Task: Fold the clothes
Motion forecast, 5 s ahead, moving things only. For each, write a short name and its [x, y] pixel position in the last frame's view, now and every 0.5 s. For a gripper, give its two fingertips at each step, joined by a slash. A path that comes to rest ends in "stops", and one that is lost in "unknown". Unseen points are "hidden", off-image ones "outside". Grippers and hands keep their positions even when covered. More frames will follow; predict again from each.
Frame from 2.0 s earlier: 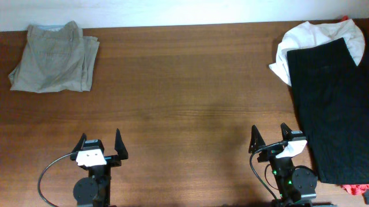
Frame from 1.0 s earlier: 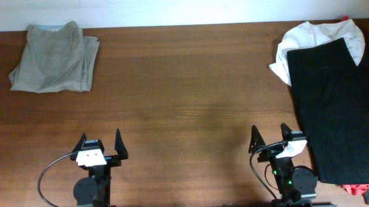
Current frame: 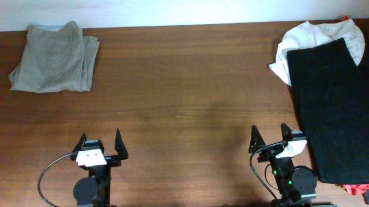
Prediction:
black shorts: [336, 110] [336, 110] [336, 110] [336, 110] [336, 110] [336, 110] [257, 114] [178, 117] stops
robot's right gripper: [254, 126]/[281, 124] [245, 129]/[271, 122] [280, 99]/[316, 101] [282, 46]/[311, 45] [288, 63]/[310, 63] [294, 62]/[298, 62] [296, 30]/[296, 30] [106, 100]/[117, 87] [243, 90]/[268, 97] [215, 150]/[241, 150] [218, 161]/[238, 162]

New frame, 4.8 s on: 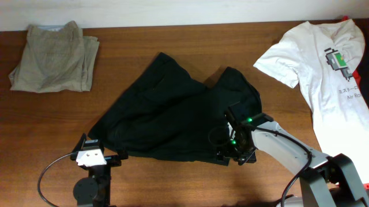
black shorts: [178, 117] [178, 117] [180, 117] [197, 116] [204, 119] [209, 123] [209, 124] [209, 124] [202, 113] [181, 113] [167, 108]
robot's left gripper: [86, 134]/[117, 130] [86, 134]/[117, 130] [86, 134]/[117, 130] [86, 134]/[117, 130] [122, 131]/[148, 142] [120, 136]/[145, 136] [127, 167]/[156, 159] [139, 186]/[164, 181] [155, 150]/[155, 150] [98, 119]/[98, 119] [82, 81]/[82, 81]
robot's right gripper: [218, 159]/[238, 160] [212, 157]/[232, 161] [221, 161]/[221, 161] [266, 144]/[266, 144] [295, 163]/[295, 163] [289, 153]/[289, 153] [279, 140]/[279, 140] [279, 139]/[279, 139] [283, 117]/[283, 118] [309, 109]/[310, 109] [318, 67]/[318, 67]

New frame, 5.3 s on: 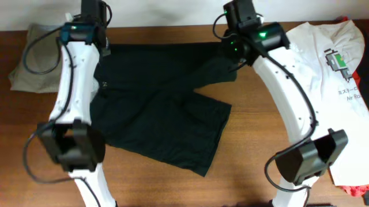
black shorts: [160, 103] [152, 121] [151, 123] [149, 124] [150, 128] [162, 128] [161, 128] [155, 126] [142, 118] stops
robot's left gripper: [86, 55]/[86, 55] [74, 93]/[74, 93] [71, 124]/[73, 123] [75, 100]/[81, 98] [102, 120]/[103, 120] [72, 127]/[93, 112] [80, 131]/[101, 119] [82, 119]/[82, 119] [85, 94]/[85, 94] [142, 102]/[147, 101] [149, 117]/[152, 117]
robot's right gripper: [234, 49]/[235, 49] [207, 109]/[207, 109] [204, 150]/[205, 150] [204, 117]/[206, 117] [209, 138]/[209, 138] [257, 70]/[283, 80] [262, 88]/[290, 96] [265, 87]/[294, 95] stops

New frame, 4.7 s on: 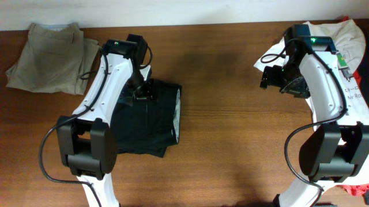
black shorts: [144, 118] [144, 117] [145, 118] [146, 118] [146, 118] [146, 118] [128, 87] [105, 54] [84, 45] [74, 52] [70, 52]
robot's left gripper: [134, 104]/[158, 103] [164, 136]/[169, 136] [116, 99]/[144, 97] [94, 115]/[114, 104] [102, 119]/[120, 109] [117, 117]/[128, 112] [130, 98]/[130, 98] [96, 38]/[96, 38] [69, 33]/[69, 33] [28, 40]/[42, 37] [31, 52]/[58, 47]

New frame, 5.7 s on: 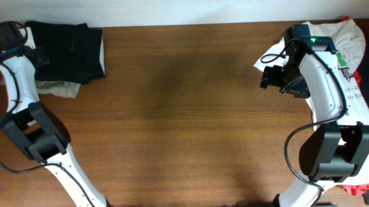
black shorts: [65, 52] [53, 52] [42, 58] [44, 58] [50, 59] [70, 61] [77, 64] [68, 67] [62, 67] [61, 67] [58, 63]
folded khaki shorts: [47, 62] [43, 63] [43, 63] [45, 63] [50, 64] [67, 66] [74, 70] [67, 73] [62, 74] [62, 74] [58, 70]
robot's left gripper: [38, 58]/[38, 58] [18, 44]/[18, 44] outside/[20, 67] [34, 67]/[35, 67] [50, 85]/[50, 85] [97, 74]/[98, 74] [63, 63]/[66, 62] [24, 80]/[46, 70] [73, 114]/[73, 114] [60, 112]/[60, 112] [54, 107]/[54, 107]

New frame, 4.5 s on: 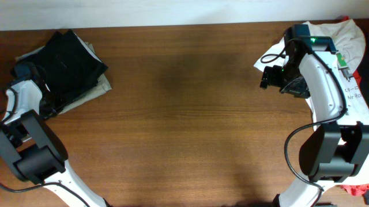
black shorts: [61, 67] [58, 63] [62, 58] [66, 52] [68, 49] stops
folded khaki shorts: [62, 74] [58, 70] [61, 65] [64, 60] [66, 58] stops
robot's left gripper: [60, 112]/[60, 112] [54, 107]/[54, 107] [43, 88]/[43, 88] [53, 82]/[54, 81] [41, 89]/[63, 76] [53, 116]/[82, 98] [59, 192]/[102, 178] [100, 128]/[132, 136] [92, 133]/[120, 129] [93, 131]/[125, 132] [93, 131]/[125, 132]
robot's right gripper: [265, 88]/[294, 95] [265, 88]/[294, 95] [265, 88]/[294, 95] [265, 88]/[294, 95] [265, 88]/[294, 95] [265, 88]/[294, 95] [265, 88]/[294, 95] [266, 88]/[294, 95] [266, 88]/[294, 95] [266, 88]/[294, 95] [264, 78]/[298, 84]

